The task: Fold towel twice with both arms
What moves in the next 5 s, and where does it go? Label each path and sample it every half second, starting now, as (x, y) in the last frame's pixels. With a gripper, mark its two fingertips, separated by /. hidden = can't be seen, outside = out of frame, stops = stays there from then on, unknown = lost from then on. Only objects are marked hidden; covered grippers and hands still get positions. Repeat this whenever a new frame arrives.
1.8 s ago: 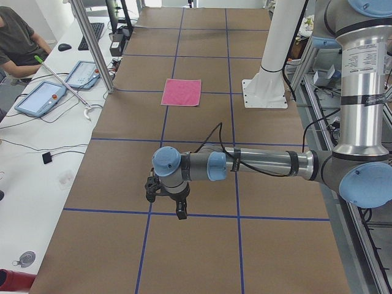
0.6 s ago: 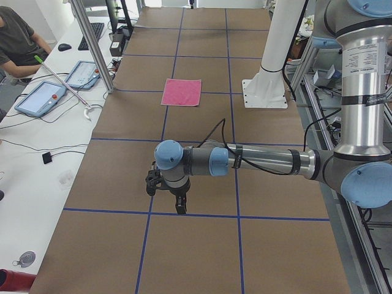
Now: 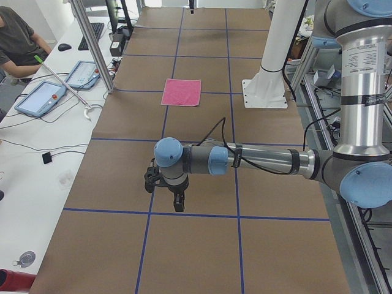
robot's left gripper: (182, 206)/(183, 184) (178, 191)/(177, 170) (173, 163)/(170, 145) (172, 138)/(168, 122) (174, 130)/(170, 115) (175, 128)/(170, 113) (175, 127)/(170, 112) (175, 126)/(170, 111) (175, 126)/(170, 111) (175, 125)/(170, 110) (175, 122)/(169, 108)
robot's right gripper: (194, 16)/(195, 12) (192, 30)/(195, 26) (190, 50)/(196, 47) (195, 69)/(202, 66) (195, 77)/(203, 74) (196, 80)/(203, 78) (198, 82)/(205, 79) (199, 82)/(204, 81) (200, 82)/(203, 81) (202, 80)/(202, 80) (201, 79)/(201, 79)

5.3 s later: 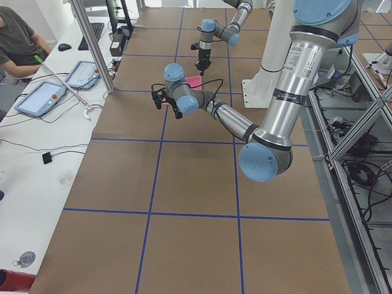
robot's left gripper: (177, 118)/(172, 104) (190, 111)/(184, 99) (200, 107)/(195, 95) (204, 105)/(200, 94) (205, 104)/(201, 94) (206, 103)/(202, 94) (205, 101)/(203, 96) (207, 103)/(202, 92) (206, 103)/(203, 96) stops

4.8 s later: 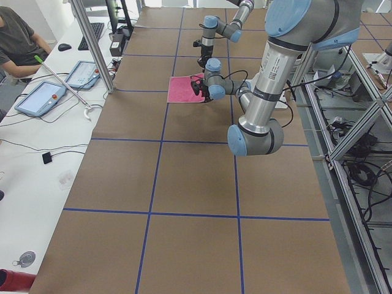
robot's left gripper: (205, 102)/(203, 97) (205, 102)/(203, 98) (204, 102)/(203, 99) (204, 101)/(203, 100) (204, 100)/(203, 100) (204, 99)/(204, 98) (205, 94)/(205, 94) (208, 92)/(208, 92) (206, 92)/(206, 92) (197, 92)/(197, 92) (189, 92)/(189, 92)
robot's right gripper: (205, 74)/(205, 74) (205, 74)/(205, 74) (205, 74)/(205, 74) (205, 74)/(205, 74) (205, 74)/(205, 74) (205, 73)/(205, 73) (208, 71)/(208, 71) (210, 69)/(210, 69) (206, 68)/(206, 68) (198, 67)/(198, 67) (192, 69)/(192, 69)

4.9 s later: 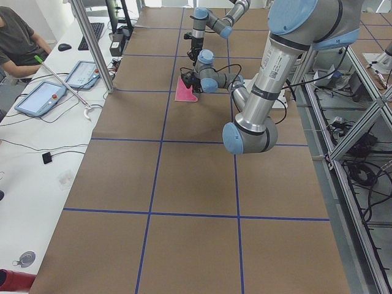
robot's left gripper: (190, 92)/(190, 92) (186, 93)/(186, 93) (182, 93)/(182, 93) (180, 94)/(180, 94) (179, 95)/(179, 95) (178, 96)/(178, 96) (177, 96)/(177, 96) (177, 97)/(176, 96) (177, 99)/(172, 91) (175, 97)/(171, 89) (175, 96)/(170, 87)
robot's right gripper: (193, 68)/(193, 68) (189, 70)/(189, 70) (187, 71)/(187, 71) (184, 71)/(184, 71) (183, 72)/(183, 72) (183, 72)/(183, 72) (183, 72)/(183, 72) (182, 72)/(182, 72) (181, 72)/(182, 72) (177, 71)/(187, 70) (182, 73)/(192, 71)

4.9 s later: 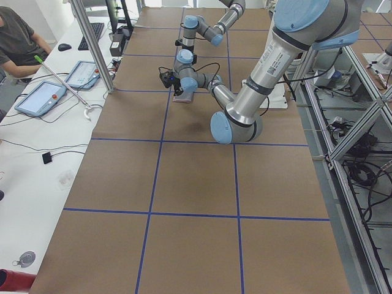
robot's right gripper: (180, 72)/(191, 71) (188, 75)/(197, 74) (191, 77)/(199, 76) (193, 78)/(199, 77) (195, 78)/(198, 78) (192, 78)/(199, 76) (191, 78)/(199, 77) (193, 79)/(199, 78) (196, 78)/(196, 78) stops

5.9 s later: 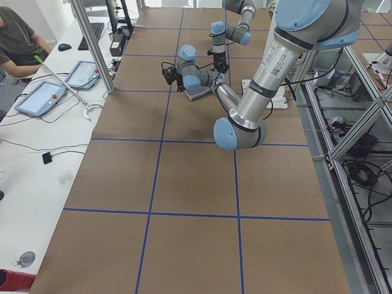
robot's left gripper: (178, 91)/(173, 82) (179, 92)/(174, 83) (184, 95)/(179, 86) (192, 97)/(188, 89) (194, 100)/(190, 93) (193, 101)/(190, 95) stops
robot's right gripper: (220, 82)/(221, 82) (223, 83)/(225, 83) (208, 76)/(218, 74) (194, 67)/(206, 65) (191, 66)/(203, 64) (191, 66)/(203, 64) (191, 65)/(203, 64) (190, 64)/(202, 63) stops

